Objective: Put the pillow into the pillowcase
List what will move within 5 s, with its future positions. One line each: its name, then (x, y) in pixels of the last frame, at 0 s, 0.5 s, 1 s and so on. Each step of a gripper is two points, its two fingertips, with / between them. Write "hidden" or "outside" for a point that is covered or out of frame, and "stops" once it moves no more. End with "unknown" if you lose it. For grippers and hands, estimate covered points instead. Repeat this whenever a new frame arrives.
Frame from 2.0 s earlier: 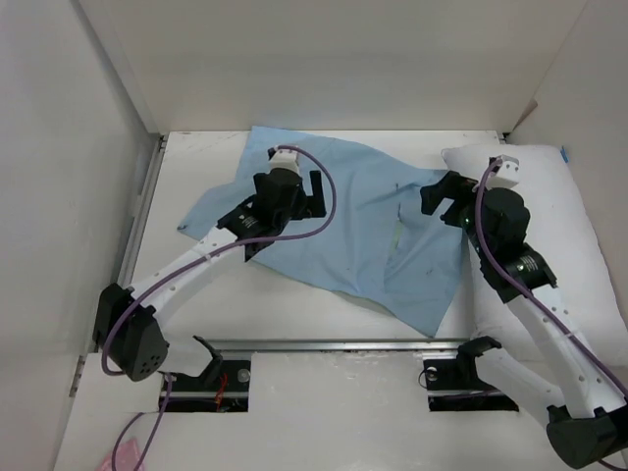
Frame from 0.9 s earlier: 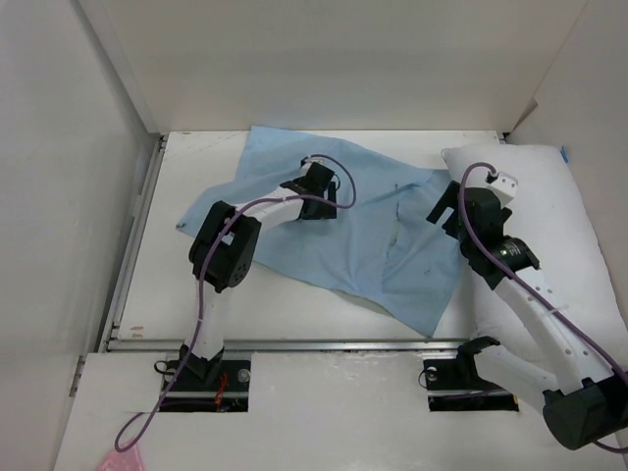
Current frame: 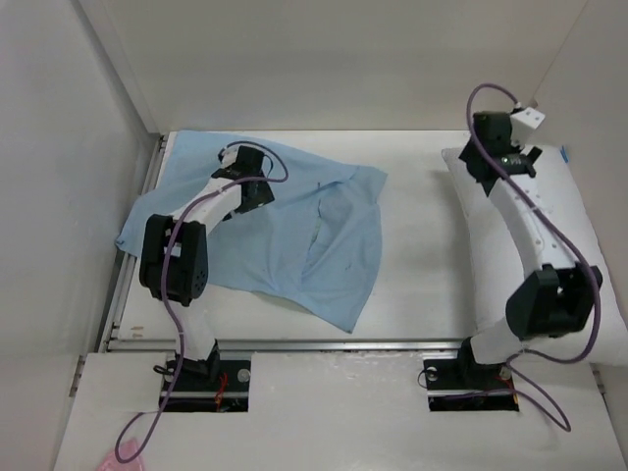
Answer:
white pillow: (542, 251) (538, 252) (467, 232) (463, 240) (465, 240) (465, 242) (456, 254) (429, 279) (423, 246) (418, 236) (414, 239)
light blue pillowcase: (263, 219) (263, 219) (263, 219) (265, 219) (265, 219) (265, 218) (262, 214) (255, 208) (250, 205) (247, 203) (244, 204)
robot's left gripper: (231, 215)/(261, 203) (241, 192)/(275, 182) (244, 195)/(277, 185) (259, 214)/(293, 209) (294, 239)/(321, 245) (297, 241)/(298, 241) (295, 210)/(296, 210) (291, 206)/(293, 206) (283, 220)/(285, 220) (282, 217)/(283, 217) (292, 209)/(293, 209)
robot's right gripper: (481, 157)/(513, 175) (509, 181)/(516, 184) (434, 156)/(434, 156) (428, 189)/(428, 189) (433, 190)/(433, 190) (434, 191)/(434, 191) (422, 202)/(422, 202) (369, 254)/(369, 254) (365, 189)/(365, 189) (378, 167)/(378, 167) (348, 197)/(348, 197)

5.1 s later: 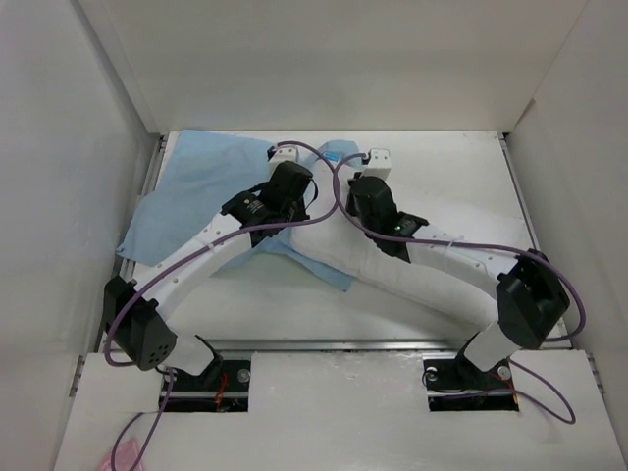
white pillow: (412, 240) (404, 231) (400, 240) (397, 243) (397, 243) (400, 244) (404, 253) (396, 259) (398, 255) (417, 247) (417, 245)
light blue pillowcase: (242, 205) (240, 207) (235, 212) (233, 214) (233, 214) (232, 213) (232, 213) (237, 218) (251, 210) (285, 189) (285, 189)
robot's left gripper: (297, 210)/(299, 210) (310, 222)/(312, 222) (273, 200)/(312, 194) (277, 181)/(309, 181) (290, 190)/(298, 190) (296, 172)/(297, 172) (314, 166)/(315, 166) (324, 181)/(325, 181) (352, 210)/(353, 211) (342, 218)/(378, 226) (268, 234)/(305, 226)
robot's right gripper: (352, 190)/(352, 190) (349, 182)/(349, 182) (331, 203)/(362, 205) (336, 174)/(369, 173) (327, 172)/(356, 166) (339, 185)/(339, 185) (323, 199)/(323, 199) (312, 198)/(312, 198) (346, 163)/(346, 163) (366, 149)/(388, 159) (385, 169)/(420, 171)

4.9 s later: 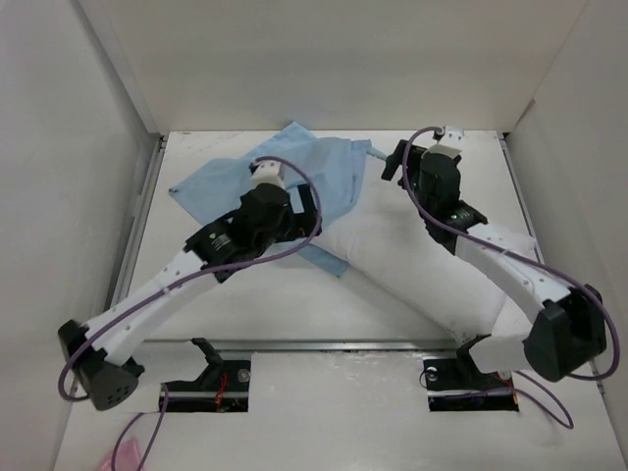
white pillow: (417, 245) (417, 245) (417, 244) (416, 243) (394, 228) (393, 236) (394, 250) (394, 250) (395, 250) (411, 252) (430, 253)
light blue pillowcase: (285, 189) (286, 189) (287, 189) (287, 190) (274, 214) (268, 221) (272, 235) (272, 235) (272, 235) (286, 226) (301, 212)
robot's left gripper: (282, 221)/(321, 217) (265, 267)/(299, 257) (275, 238)/(286, 234) (321, 227)/(323, 227) (357, 267)/(358, 267) (342, 271)/(376, 283) (302, 198)/(344, 200) (289, 164)/(324, 163) (327, 173)/(329, 174) (348, 158)/(350, 159) (400, 160)/(402, 161)
robot's right gripper: (388, 157)/(421, 165) (338, 236)/(365, 214) (347, 217)/(347, 217) (357, 190)/(357, 190) (360, 182)/(360, 182) (338, 204)/(370, 206) (370, 197)/(404, 201) (374, 189)/(408, 183) (358, 199)/(384, 186) (376, 201)/(376, 201) (365, 203)/(365, 203)

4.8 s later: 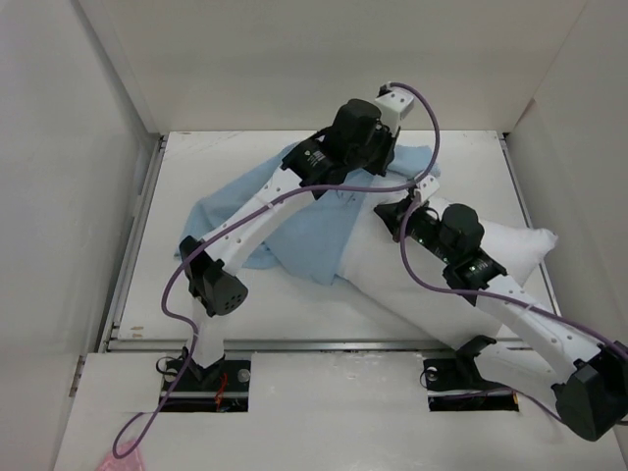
white pillow: (432, 254) (427, 251) (421, 248) (418, 246) (413, 241) (427, 246) (438, 251) (442, 239) (439, 228) (430, 224) (423, 232)
light blue pillowcase: (302, 214) (299, 211) (295, 207) (295, 203) (308, 189) (319, 189) (324, 194) (327, 191) (329, 187) (330, 182) (322, 182)
robot's left gripper: (393, 156)/(394, 157) (395, 159)/(396, 160) (376, 143)/(377, 144) (374, 134)/(376, 134) (425, 172)/(426, 173) (415, 167)/(448, 185) (369, 152)/(410, 166) (344, 169)/(384, 178) (307, 249)/(342, 254) (311, 251)/(344, 252) (320, 230)/(350, 227)
robot's right gripper: (373, 207)/(373, 207) (358, 205)/(380, 190) (377, 193)/(409, 178) (382, 190)/(382, 190) (371, 178)/(371, 178) (376, 178)/(398, 183) (415, 185)/(450, 196) (433, 205)/(473, 213) (387, 225)/(421, 212) (392, 202)/(392, 202) (390, 188)/(390, 188)

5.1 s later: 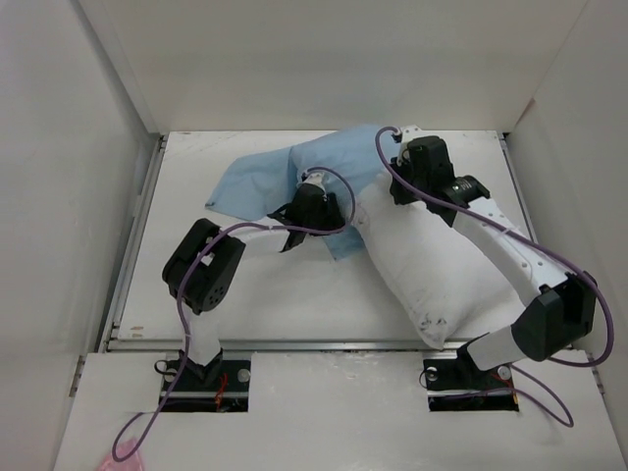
white pillow: (421, 235) (398, 222) (388, 225) (377, 248) (371, 260) (370, 258) (367, 255) (366, 235) (392, 232) (402, 236) (402, 239)
light blue pillowcase: (319, 183) (299, 195) (299, 230) (283, 239) (274, 242) (273, 238) (270, 235) (286, 201) (343, 171) (360, 171) (356, 177)
robot's left gripper: (332, 225)/(344, 224) (360, 251)/(361, 251) (361, 271)/(363, 272) (326, 245)/(358, 259) (287, 230)/(325, 235) (277, 212)/(305, 213) (304, 201)/(305, 202) (360, 179)/(362, 179) (385, 244)/(386, 245) (403, 256)/(404, 256) (386, 243)/(414, 264)
robot's right gripper: (391, 189)/(391, 189) (390, 174)/(390, 174) (380, 176)/(380, 176) (356, 170)/(385, 178) (366, 208)/(400, 209) (355, 224)/(387, 214) (331, 230)/(347, 215) (363, 192)/(363, 192) (393, 187)/(393, 187) (407, 193)/(407, 193) (399, 175)/(422, 192)

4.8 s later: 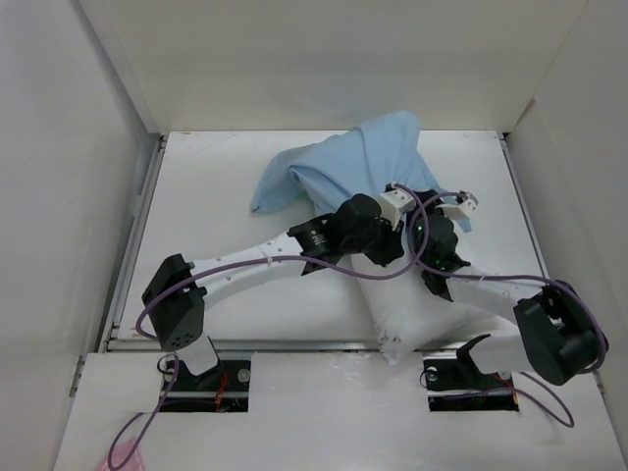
white pillow: (403, 236) (399, 243) (398, 244) (395, 240) (389, 232) (386, 229) (382, 223) (360, 203) (372, 196) (380, 192) (380, 194)
light blue pillowcase: (359, 172) (351, 187) (349, 190) (349, 189) (345, 180) (342, 177) (341, 178) (306, 172) (338, 155) (364, 145) (370, 147)
robot's left gripper: (403, 254)/(405, 256) (343, 224)/(377, 240) (288, 264)/(322, 265) (293, 259)/(324, 260) (296, 256)/(328, 258) (297, 221)/(330, 225) (328, 228)/(329, 228) (349, 246)/(350, 247) (348, 251)/(349, 251) (342, 272)/(345, 273) (312, 220)/(345, 226)
robot's right gripper: (403, 186)/(414, 196) (403, 180)/(433, 197) (382, 228)/(417, 220) (368, 250)/(384, 243) (379, 215)/(380, 215) (380, 208)/(380, 208) (377, 204)/(377, 204) (384, 163)/(384, 163) (387, 152)/(387, 152) (350, 180)/(384, 188) (351, 177)/(384, 181)

